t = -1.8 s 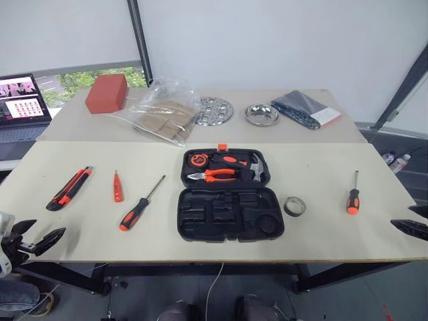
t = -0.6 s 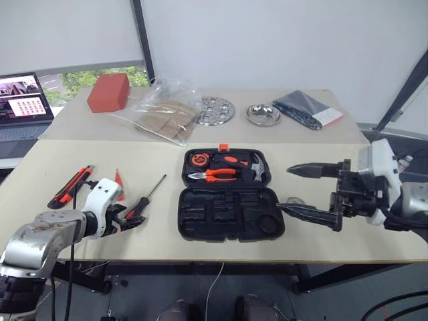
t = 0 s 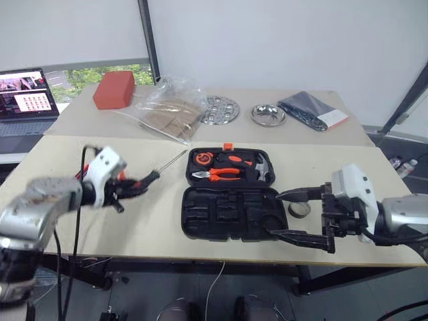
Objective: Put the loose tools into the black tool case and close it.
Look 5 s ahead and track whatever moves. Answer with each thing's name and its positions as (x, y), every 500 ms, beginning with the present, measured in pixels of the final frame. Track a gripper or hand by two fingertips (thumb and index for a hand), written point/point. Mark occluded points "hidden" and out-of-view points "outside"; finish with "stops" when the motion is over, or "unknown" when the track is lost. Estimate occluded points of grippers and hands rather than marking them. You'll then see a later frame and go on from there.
black and orange screwdriver: (150, 179) (213, 193) (216, 193) (218, 194) (220, 195) (221, 196) (219, 196) (217, 195) stops
black and orange screwdriver: hidden hidden hidden hidden hidden (364, 203) (362, 202) (361, 200) (342, 199) (295, 199) (249, 199)
left gripper: (138, 181)/(148, 189) (199, 189)/(199, 197) (208, 190)/(208, 196) (218, 190)/(217, 195) (225, 191)/(224, 195) (229, 191)/(227, 197) (226, 181)/(223, 198) (223, 170)/(218, 199) (214, 170)/(209, 203) (199, 178)/(195, 210) (183, 187)/(181, 217)
right gripper: (276, 197)/(269, 233) (277, 197)/(268, 231) (279, 195)/(269, 229) (281, 193)/(269, 226) (288, 193)/(274, 223) (315, 194)/(294, 216) (332, 199)/(316, 213) (350, 203)/(338, 209) (340, 204)/(334, 207) (298, 199)/(294, 205) (256, 193)/(255, 203)

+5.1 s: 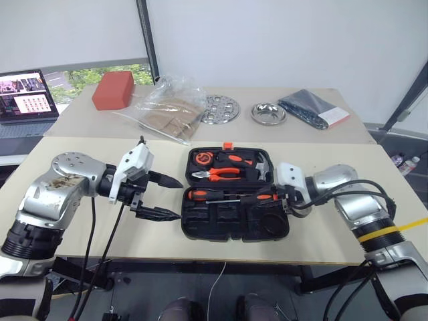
orange voltage tester pen: hidden hidden (122, 185) (123, 183) (122, 182) (120, 181) (167, 181) (204, 200) (215, 206) stops
left gripper: (183, 187)/(181, 217) (185, 183)/(184, 214) (187, 180)/(186, 210) (112, 201)/(132, 212) (120, 181)/(127, 186) (123, 181)/(123, 188) (162, 178)/(163, 186) (198, 196)/(198, 204) (209, 200)/(209, 210) (213, 189)/(214, 202) (212, 192)/(209, 201)
right gripper: (257, 193)/(255, 203) (247, 195)/(247, 202) (238, 196)/(238, 201) (239, 174)/(235, 190) (238, 173)/(233, 200) (238, 176)/(231, 208) (253, 196)/(248, 229) (258, 194)/(248, 225) (261, 189)/(248, 219) stops
human hand on the left: outside outside outside outside outside (1, 144)/(3, 140) (1, 142)/(3, 138) (1, 140)/(3, 135) (1, 137)/(4, 133) (1, 135)/(3, 131) outside

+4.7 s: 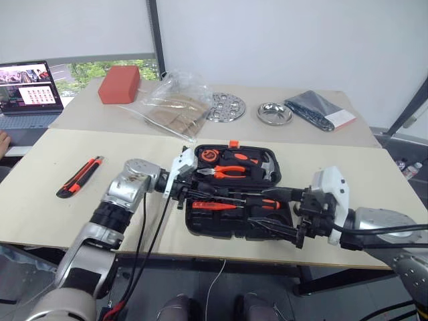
orange and black utility knife: (80, 177) (75, 180) (70, 183) (76, 180) (75, 180) (97, 184) (172, 189) (216, 220) (227, 223) stops
left gripper: (217, 191)/(214, 199) (209, 193)/(206, 202) (202, 195)/(198, 206) (90, 198)/(112, 209) (56, 189)/(77, 195) (95, 185)/(106, 191) (163, 186)/(165, 202) (205, 211)/(205, 230) (219, 212)/(217, 236) (224, 211)/(222, 225) (222, 217)/(221, 222)
right gripper: (261, 192)/(247, 219) (258, 191)/(246, 220) (255, 191)/(244, 220) (231, 180)/(225, 212) (231, 182)/(226, 213) (243, 185)/(236, 217) (252, 193)/(246, 227) (268, 204)/(261, 238) (277, 211)/(269, 245) stops
human hand on the left: (1, 135)/(3, 130) outside outside (0, 144)/(2, 140) (1, 136)/(3, 132) outside outside (0, 140)/(2, 135) (1, 135)/(3, 130) stops

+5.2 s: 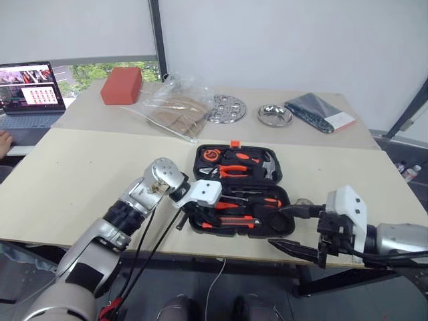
black and orange screwdriver: (222, 191) (225, 191) (222, 193) (223, 193) (222, 192) (221, 192) (220, 191) (218, 200) (215, 208) stops
black and orange screwdriver: (253, 201) (255, 202) (253, 202) (253, 202) (252, 202) (252, 202) (251, 202) (250, 211) (249, 220) stops
orange voltage tester pen: (218, 205) (221, 205) (218, 206) (219, 206) (217, 206) (216, 206) (215, 205) (213, 215) (210, 225) stops
orange and black utility knife: (228, 222) (231, 223) (228, 223) (229, 223) (227, 223) (226, 222) (225, 222) (223, 233) (221, 245) stops
roll of black tape: (305, 209) (307, 210) (305, 209) (308, 209) (296, 214) (284, 220) (276, 225) (276, 235) (276, 245) stops
black tool case: (240, 192) (243, 193) (240, 193) (241, 193) (240, 193) (238, 193) (237, 193) (236, 202) (234, 211) stops
left gripper: (221, 220)/(219, 225) (223, 174)/(221, 199) (223, 188)/(218, 217) (217, 187)/(211, 217) (207, 184)/(203, 211) (196, 182)/(196, 205) (177, 183)/(179, 195) (177, 200)/(179, 209) (178, 218)/(178, 223) (186, 191)/(194, 197) (193, 175)/(199, 179)
right gripper: (278, 209)/(267, 240) (364, 232)/(342, 251) (326, 203)/(307, 223) (302, 208)/(295, 216) (301, 205)/(295, 212) (300, 202)/(294, 208) (304, 198)/(304, 200) (298, 212)/(298, 215) (291, 227)/(291, 231) (292, 196)/(281, 204) (279, 177)/(272, 182)

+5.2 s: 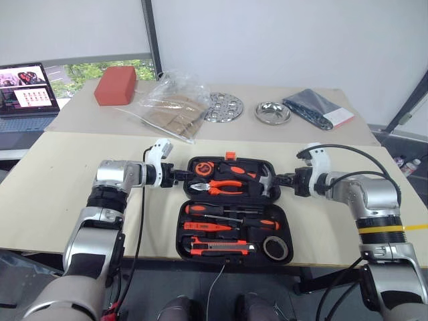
black and orange screwdriver: (215, 210) (216, 200) (221, 185) hidden hidden hidden hidden hidden hidden hidden hidden
black and orange screwdriver: (249, 223) (249, 210) (253, 193) hidden hidden hidden hidden hidden hidden hidden hidden
orange voltage tester pen: (209, 227) (211, 216) (217, 199) hidden hidden hidden hidden hidden hidden hidden hidden
orange and black utility knife: (220, 247) (222, 234) (228, 215) hidden hidden hidden hidden hidden hidden hidden hidden
roll of black tape: (276, 248) (275, 233) (277, 213) hidden hidden hidden hidden hidden hidden hidden hidden
black tool case: (233, 213) (235, 196) (241, 179) (246, 192) (248, 202) (249, 206) (249, 206) (253, 207) (250, 206) (242, 198) (245, 199)
left gripper: (192, 174)/(194, 177) (189, 161)/(189, 164) (184, 148)/(184, 152) (163, 161)/(166, 166) (183, 168)/(183, 171) (205, 196)/(204, 199) (235, 203)/(234, 206) (238, 199)/(237, 202) (244, 197)/(243, 201) stops
right gripper: (274, 177)/(273, 181) (277, 164)/(277, 168) (286, 170)/(285, 175) (294, 225)/(293, 234) (288, 240)/(287, 242) (289, 210)/(289, 213) (282, 217)/(282, 220) (284, 231)/(284, 233) (274, 228)/(273, 231) (270, 215)/(270, 217) (276, 217)/(275, 219)

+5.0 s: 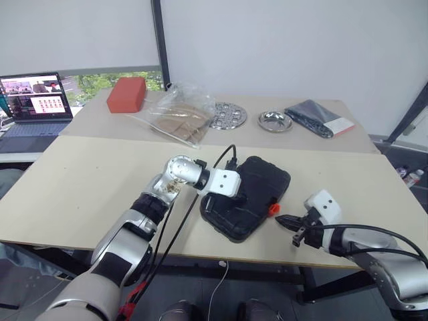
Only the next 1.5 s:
left gripper: (247, 197)/(245, 200) (242, 194)/(241, 197) (247, 195)/(246, 199) (154, 175)/(157, 195)
right gripper: (276, 217)/(275, 219) (271, 207)/(270, 209) (257, 194)/(256, 197) (334, 193)/(323, 219)

